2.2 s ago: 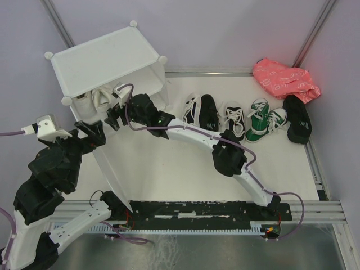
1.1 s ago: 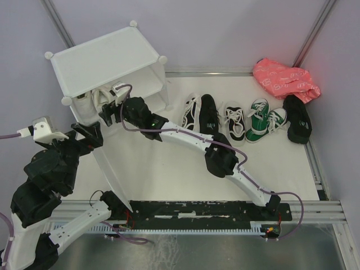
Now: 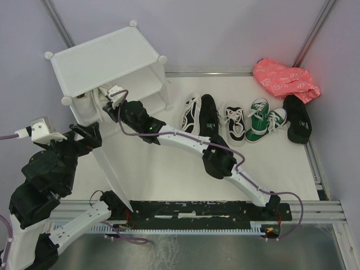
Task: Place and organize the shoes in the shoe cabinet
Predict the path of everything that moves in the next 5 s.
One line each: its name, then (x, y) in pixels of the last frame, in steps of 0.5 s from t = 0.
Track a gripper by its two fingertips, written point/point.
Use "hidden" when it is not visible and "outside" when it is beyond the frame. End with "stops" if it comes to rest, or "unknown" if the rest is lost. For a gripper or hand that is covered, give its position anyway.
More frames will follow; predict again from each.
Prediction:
robot's left gripper: (75, 130)/(97, 122) (74, 130)/(96, 122) (73, 130)/(96, 122) (75, 130)/(98, 122) (77, 128)/(100, 121) (89, 116)/(113, 110) (114, 105)/(131, 102) (106, 113)/(123, 106) (98, 109)/(114, 102) (102, 102)/(113, 97) (105, 98)/(109, 97)
robot's right gripper: (106, 105)/(108, 103) (101, 99)/(105, 96) (100, 97)/(104, 94) (104, 101)/(109, 98) (105, 109)/(119, 99) (126, 112)/(142, 103) (154, 114)/(168, 107) (162, 114)/(176, 109) (164, 111)/(178, 106) (166, 111)/(179, 107) (168, 111)/(180, 107)

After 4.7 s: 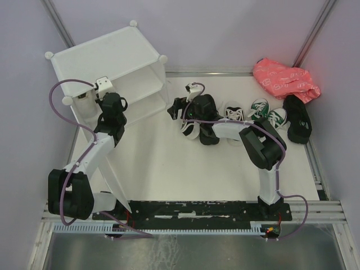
black sneaker with white laces: (234, 123) (234, 123) (234, 123) (234, 123) (234, 123) (234, 123) (234, 123) (234, 123) (234, 123) (225, 121) (199, 117)
robot's left gripper: (106, 100)/(109, 99) (105, 94)/(109, 93) (104, 90)/(109, 89) (97, 97)/(113, 91) (96, 89)/(116, 82) (120, 99)/(139, 96) (120, 100)/(139, 99) (120, 101)/(139, 100) stops
robot's right gripper: (168, 111)/(181, 107) (168, 110)/(180, 107) (166, 110)/(178, 107) (166, 111)/(178, 108) (171, 113)/(185, 109) (199, 114)/(217, 112) (189, 117)/(207, 113) (220, 121)/(238, 120) (225, 131)/(235, 132) (235, 131)/(235, 131) (197, 131)/(197, 131)

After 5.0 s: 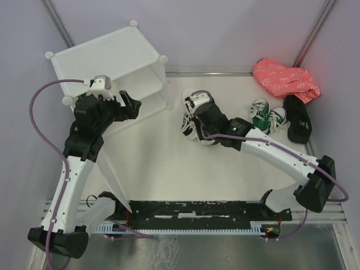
black sneaker with white laces: (199, 116) (174, 147) (172, 150) (172, 150) (172, 150) (172, 150) (172, 150) (172, 150) (172, 150) (169, 151) (164, 155)
black sneaker with white laces: (191, 116) (191, 116) (191, 116) (191, 116) (193, 127) (170, 138) (153, 170) stops
robot's left gripper: (121, 104)/(139, 103) (121, 103)/(139, 103) (120, 104)/(139, 103) (119, 105)/(138, 104) (117, 106)/(136, 105) (115, 108)/(134, 106) (113, 107)/(132, 105) (113, 107)/(132, 105) stops
robot's right gripper: (199, 129)/(199, 129) (168, 163)/(176, 156) (165, 139)/(181, 129) (183, 124)/(199, 120) (200, 127)/(200, 127) (176, 139)/(176, 139) (160, 170)/(163, 166) (159, 170)/(168, 158) (170, 162)/(181, 149) (171, 158)/(172, 157) (164, 166)/(170, 156)

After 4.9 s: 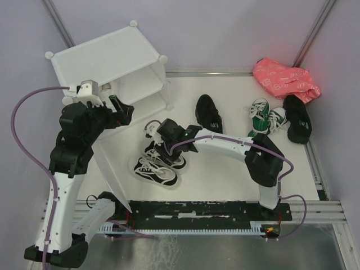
black sneaker with white laces: (164, 155) (164, 155) (164, 155) (164, 155) (164, 146) (163, 131) (160, 109) (152, 92) (146, 82) stops
black sneaker with white laces: (154, 172) (154, 172) (154, 172) (154, 172) (153, 161) (151, 144) (147, 118) (137, 99) (132, 88) (132, 85) (132, 84)
robot's left gripper: (112, 110)/(132, 107) (113, 111)/(132, 109) (113, 112)/(133, 110) (113, 112)/(133, 110) (114, 114)/(133, 112) (109, 110)/(129, 108) (103, 106)/(124, 104) (106, 105)/(126, 103) (108, 105)/(129, 104) stops
robot's right gripper: (165, 163)/(168, 159) (164, 165)/(174, 149) (165, 174)/(175, 159) (163, 174)/(173, 160) (168, 167)/(168, 167) (168, 151)/(168, 151) (158, 113)/(158, 113) (151, 103)/(151, 103) (145, 92)/(145, 92) (136, 82)/(152, 77) (134, 82)/(151, 75)

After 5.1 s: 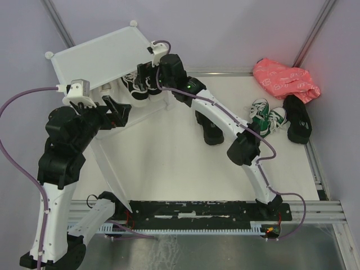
black sneaker with white laces: (146, 80) (146, 79) (145, 77) (143, 75) stops
robot's left gripper: (109, 107)/(130, 105) (109, 106)/(130, 105) (109, 107)/(130, 106) (109, 107)/(130, 106) (109, 107)/(130, 106) (108, 109)/(129, 107) (110, 108)/(128, 105) (108, 99)/(127, 92) (97, 97)/(117, 89) (96, 97)/(114, 90) (103, 92)/(108, 90)
robot's right gripper: (136, 81)/(152, 74) (148, 108)/(164, 99) (143, 103)/(160, 95) (140, 99)/(156, 91) (139, 98)/(155, 90) (145, 101)/(161, 94) (152, 96)/(168, 89) (173, 94)/(188, 91) (178, 92)/(192, 91) (180, 95)/(194, 94) (184, 98)/(198, 98)

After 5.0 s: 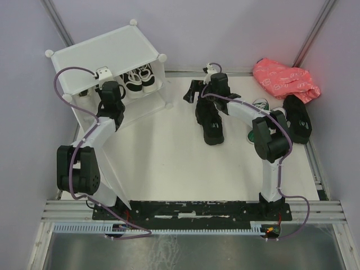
all-black shoe: (210, 120) (210, 120) (210, 120) (210, 120) (210, 120) (207, 125) (202, 131) (163, 136) (143, 132) (138, 131) (138, 130)
robot's left gripper: (103, 92)/(107, 91) (98, 95)/(103, 92) (94, 98)/(105, 92) (93, 102)/(112, 95) (106, 94)/(124, 87) (111, 102)/(128, 96) (110, 100)/(127, 94) (107, 98)/(125, 92) (107, 99)/(124, 94) stops
robot's right gripper: (184, 98)/(198, 98) (185, 100)/(198, 100) (186, 100)/(199, 100) (191, 104)/(206, 102) (194, 117)/(212, 112) (199, 131)/(214, 125) (202, 135)/(202, 135) (160, 145)/(160, 145) (139, 140)/(139, 140) (124, 146)/(136, 137) (134, 132)/(147, 123)

